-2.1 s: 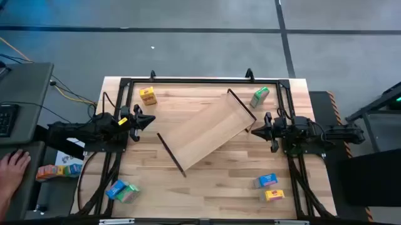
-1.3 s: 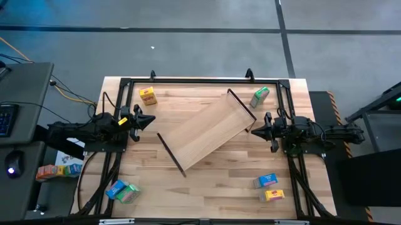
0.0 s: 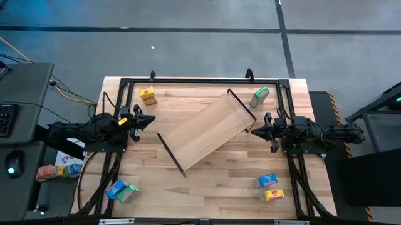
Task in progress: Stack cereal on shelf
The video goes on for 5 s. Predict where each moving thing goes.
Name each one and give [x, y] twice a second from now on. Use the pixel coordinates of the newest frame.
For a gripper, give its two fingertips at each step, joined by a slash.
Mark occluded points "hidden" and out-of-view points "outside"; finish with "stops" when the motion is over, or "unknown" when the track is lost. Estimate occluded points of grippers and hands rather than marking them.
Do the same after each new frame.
robot's right gripper: [251, 132]/[251, 132] [251, 132]/[251, 132] [251, 132]/[251, 132] [251, 132]/[251, 132] [251, 132]/[251, 132] [253, 126]/[253, 126] [290, 84]/[290, 84] [263, 79]/[269, 85] [258, 84]/[267, 91] [257, 89]/[265, 97] [258, 92]/[263, 98]

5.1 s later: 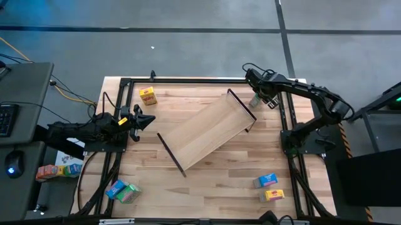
green cereal box: [259, 97] [254, 74] [245, 96] [239, 113] [237, 115] [239, 113] [225, 104] stops
robot's right gripper: [259, 93]/[262, 97] [256, 68]/[260, 69] [243, 90]/[244, 86] [237, 119]/[235, 114] [241, 119]/[239, 115] [241, 117]/[238, 113] [227, 105]/[225, 101] [228, 106]/[225, 103] [226, 106]/[223, 103] [226, 106]/[223, 102] [226, 107]/[222, 99]

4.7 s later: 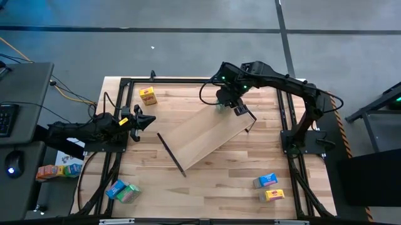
robot's left gripper: [156, 118]/[156, 118] [156, 118]/[156, 118] [156, 118]/[156, 118] [156, 118]/[156, 118] [156, 118]/[156, 118] [156, 118]/[156, 118] [153, 116]/[153, 116] [147, 107]/[144, 110] [159, 99]/[153, 106] [142, 154]/[149, 163] [127, 185]/[136, 194]
robot's right gripper: [225, 106]/[222, 100] [226, 107]/[221, 99] [223, 106]/[218, 98] [215, 106]/[211, 97] [230, 96]/[228, 86] [246, 100]/[246, 90] [245, 88]/[244, 82] [236, 91]/[236, 86] [240, 91]/[239, 85] [237, 96]/[237, 90] [235, 99]/[236, 92]

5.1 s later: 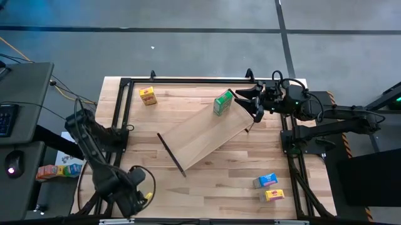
green cereal box: hidden hidden hidden hidden [128, 194] [150, 154] [186, 130] [189, 131] stops
robot's left gripper: [126, 186]/[135, 195] [126, 186]/[135, 195] [129, 189]/[138, 198] [128, 189]/[134, 196] [132, 188]/[136, 193] [150, 147]/[152, 149] [182, 125]/[184, 129] [188, 126]/[189, 132] [188, 125]/[188, 132] [189, 125]/[189, 135] [189, 119]/[190, 130]

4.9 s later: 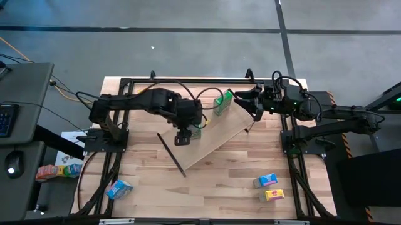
green cereal box: [192, 131] [192, 131] [192, 131] [192, 131] [192, 131] [192, 132] [197, 133] [212, 126] [226, 118] [231, 115] [229, 114]
robot's left gripper: [190, 122]/[190, 133] [181, 92]/[184, 103] [159, 91]/[160, 100] [160, 95]/[161, 103] [160, 95]/[161, 103] [162, 96]/[163, 104] [162, 96]/[163, 105] [162, 96]/[163, 104] [162, 96]/[163, 104] [162, 94]/[164, 102] [165, 96]/[167, 104]
robot's right gripper: [234, 99]/[235, 93] [225, 108]/[223, 102] [205, 135]/[204, 126] [203, 132]/[204, 119] [196, 135]/[197, 120] [193, 137]/[192, 126] [200, 136]/[199, 131] [233, 130]/[232, 125] [231, 117]/[230, 112] [233, 114]/[231, 110] [230, 114]/[229, 108]

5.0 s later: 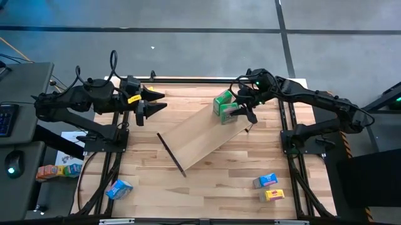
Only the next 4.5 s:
robot's left gripper: [165, 96]/[167, 104] [166, 96]/[168, 104] [165, 91]/[168, 100] [172, 76]/[175, 81] [203, 84]/[204, 84] [212, 92]/[212, 92] [216, 97]/[216, 97] [217, 100]/[217, 100] [206, 89]/[206, 89] [173, 87]/[173, 87]
robot's right gripper: [230, 114]/[229, 108] [233, 113]/[232, 104] [243, 108]/[243, 99] [242, 114]/[242, 114] [234, 124]/[234, 124] [234, 116]/[234, 116] [235, 114]/[235, 114] [234, 114]/[234, 114] [243, 113]/[243, 113] [252, 102]/[252, 102]

